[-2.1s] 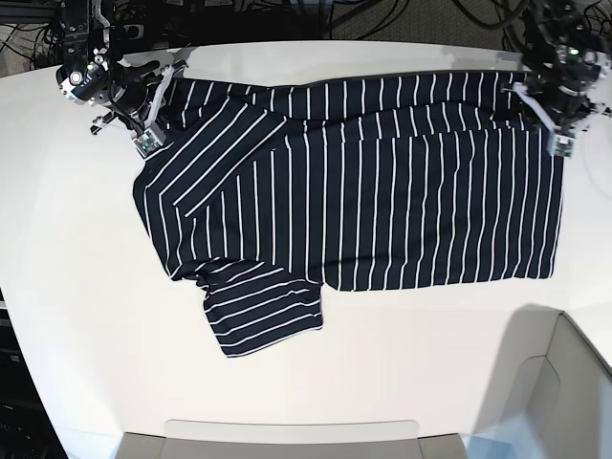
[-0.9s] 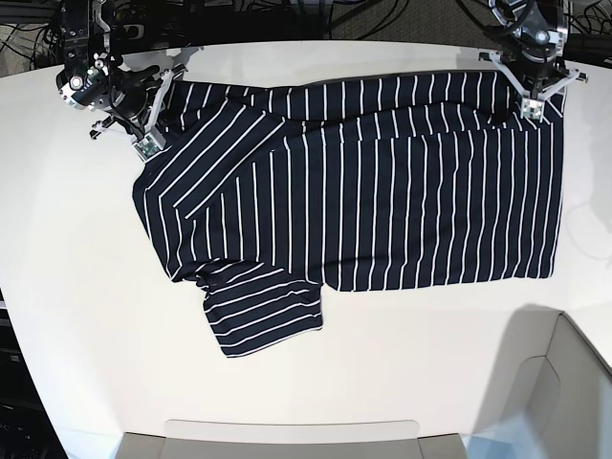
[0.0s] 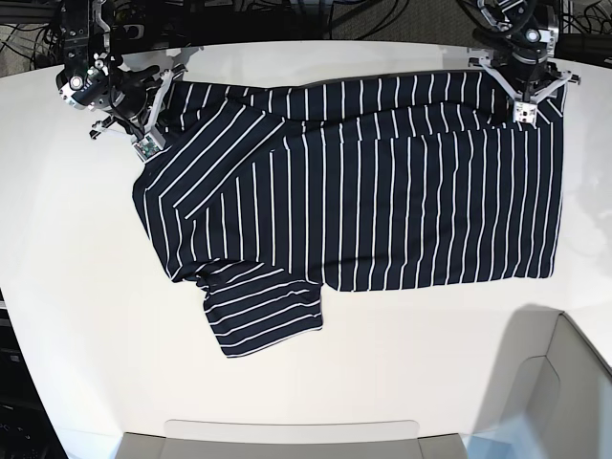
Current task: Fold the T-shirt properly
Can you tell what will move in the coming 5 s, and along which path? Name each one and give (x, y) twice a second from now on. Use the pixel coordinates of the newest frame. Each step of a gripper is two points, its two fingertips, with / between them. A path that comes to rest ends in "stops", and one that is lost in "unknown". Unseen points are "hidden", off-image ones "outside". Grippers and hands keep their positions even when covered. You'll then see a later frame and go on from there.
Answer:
left gripper: (164, 115)/(159, 120) (164, 115)/(159, 120) (164, 115)/(159, 121) (164, 116)/(159, 121) (164, 116)/(159, 121) (164, 116)/(159, 121) (164, 117)/(158, 123) (164, 121)/(156, 128) (156, 132)/(145, 142) (147, 213)/(135, 223) (156, 246)/(147, 255)
right gripper: (515, 103)/(527, 104) (518, 109)/(527, 109) (524, 116)/(531, 115) (526, 125)/(533, 124) (525, 138)/(532, 137) (527, 154)/(534, 152) (526, 167)/(534, 165) (520, 176)/(529, 174) (516, 173)/(527, 172) stops

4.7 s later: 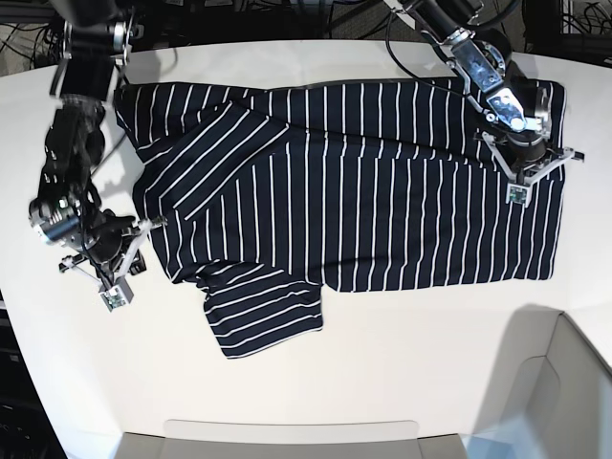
navy striped T-shirt: (344, 195) (344, 195) (328, 186) stops
left gripper: (143, 262)/(133, 273) (164, 235)/(157, 244) (145, 195)/(141, 201) (142, 267)/(126, 281) (188, 297)/(182, 314) (206, 281)/(198, 301) (212, 279)/(204, 299) (218, 278)/(210, 298) stops
right gripper: (513, 171)/(524, 169) (513, 171)/(524, 169) (513, 171)/(524, 169) (513, 171)/(524, 169) (513, 171)/(524, 169) (513, 171)/(524, 169) (516, 225)/(524, 233) (520, 278)/(525, 297) (519, 287)/(524, 308) (510, 276)/(515, 294) (517, 266)/(525, 283)

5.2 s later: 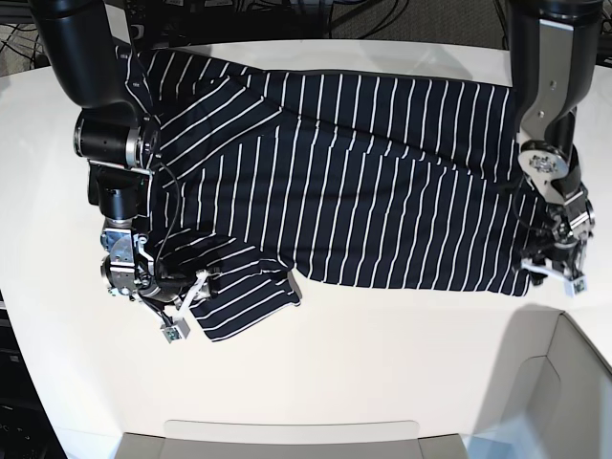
navy striped T-shirt: (328, 186) (328, 186) (329, 186) (332, 188) (336, 193) (341, 195) (344, 190) (344, 180) (345, 169) (345, 162) (343, 153)
left gripper: (219, 277)/(211, 297) (217, 279)/(210, 297) (216, 289)/(212, 299) (214, 313)/(211, 320) (210, 333)/(207, 340) (202, 331)/(198, 337) (189, 314)/(184, 320) (177, 289)/(173, 293) (173, 266)/(168, 271) (164, 248)/(158, 252) (155, 217)/(149, 220)
right gripper: (525, 264)/(535, 282) (511, 264)/(519, 276) (508, 267)/(514, 276) (517, 270)/(522, 276) (522, 272)/(527, 277) (530, 267)/(535, 273) (539, 251)/(544, 256) (539, 224)/(543, 229) (541, 206)/(546, 211) (544, 197)/(549, 202) (547, 179)/(552, 184)

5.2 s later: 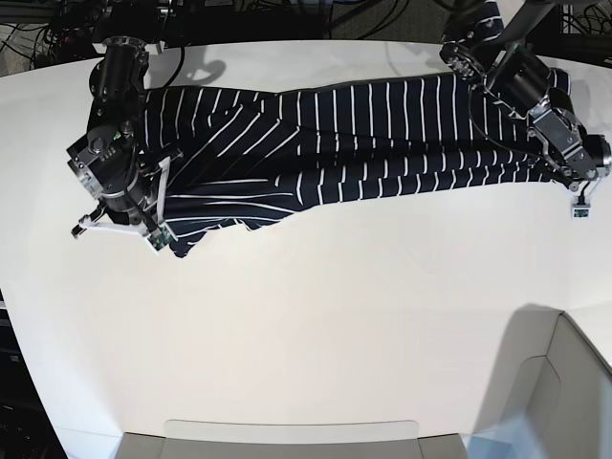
navy striped T-shirt: (342, 149) (339, 143) (330, 139) (328, 139) stops
left gripper: (153, 202)/(147, 205) (144, 185)/(139, 187) (145, 183)/(140, 185) (148, 175)/(143, 177) (151, 162)/(144, 164) (142, 154)/(125, 161) (123, 176)/(94, 188) (120, 197)/(90, 209) (122, 195)/(94, 206) stops
right gripper: (550, 171)/(555, 176) (549, 172)/(555, 177) (553, 159)/(572, 175) (550, 152)/(569, 170) (548, 148)/(568, 167) (547, 148)/(567, 167) (546, 150)/(564, 169) (543, 150)/(557, 168) (540, 143)/(551, 160) (553, 143)/(561, 162) (549, 133)/(556, 148)

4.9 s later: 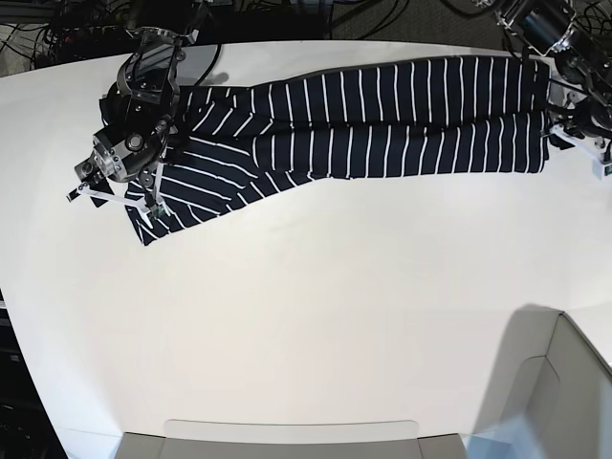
navy striped T-shirt: (324, 137) (325, 140) (325, 140) (325, 139) (325, 138) (325, 138) (325, 139) (328, 145) (328, 146) (339, 149) (350, 149)
left gripper: (124, 194)/(97, 205) (124, 194)/(97, 205) (124, 194)/(97, 205) (124, 194)/(98, 205) (124, 194)/(98, 205) (124, 194)/(98, 205) (124, 194)/(98, 205) (124, 194)/(98, 205) (116, 199)/(94, 213) (104, 204)/(89, 219) (68, 191)/(77, 227)
right gripper: (551, 132)/(557, 147) (544, 136)/(550, 149) (544, 137)/(550, 150) (538, 135)/(543, 148) (536, 128)/(541, 140) (535, 125)/(541, 136) (535, 132)/(540, 142) (535, 150)/(538, 159) (536, 158)/(539, 166) (549, 159)/(552, 167) (558, 155)/(561, 163)

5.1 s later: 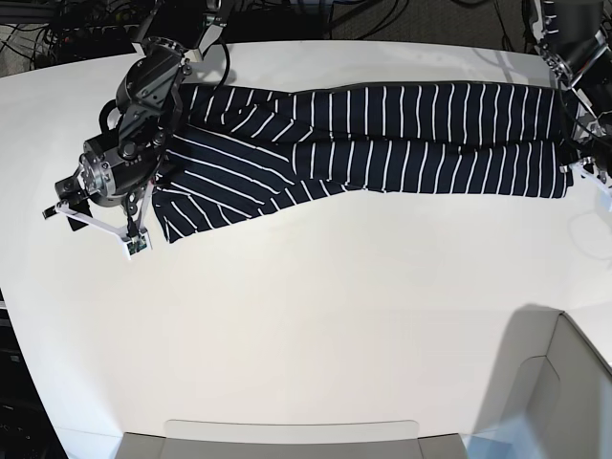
navy striped T-shirt: (352, 149) (357, 151) (356, 153) (333, 155) (327, 153) (324, 152) stops
right gripper: (559, 154)/(562, 162) (553, 169)/(556, 177) (531, 186)/(535, 193) (460, 197)/(462, 204) (429, 177)/(430, 184) (391, 175)/(393, 184) (384, 178)/(388, 191) (441, 207)/(445, 218) (377, 117)/(380, 128) (412, 171)/(414, 181) (415, 143)/(418, 153)

